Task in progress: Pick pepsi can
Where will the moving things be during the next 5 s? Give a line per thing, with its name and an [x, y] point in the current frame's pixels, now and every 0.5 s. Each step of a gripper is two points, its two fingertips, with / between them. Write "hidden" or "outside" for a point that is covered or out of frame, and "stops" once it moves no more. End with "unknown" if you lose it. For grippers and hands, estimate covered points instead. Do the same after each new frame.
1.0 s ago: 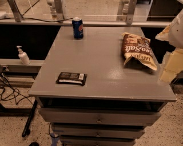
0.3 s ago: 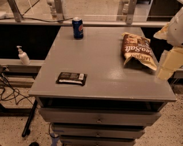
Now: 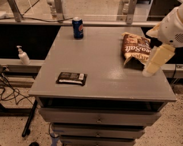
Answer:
blue pepsi can: [78, 28] [78, 28] [78, 28] [78, 28] [78, 28] [78, 28] [78, 28] [78, 28] [78, 28] [79, 27] [81, 27]
robot gripper: [146, 74]/[147, 33] [125, 60]/[133, 27] [113, 49]/[127, 20] [110, 46]/[124, 17] [100, 43]/[115, 17] [88, 40]/[104, 17] [76, 37]/[93, 18] [72, 35]/[87, 21] [69, 31]/[79, 21] [71, 27]/[76, 23] [73, 26]/[79, 22]

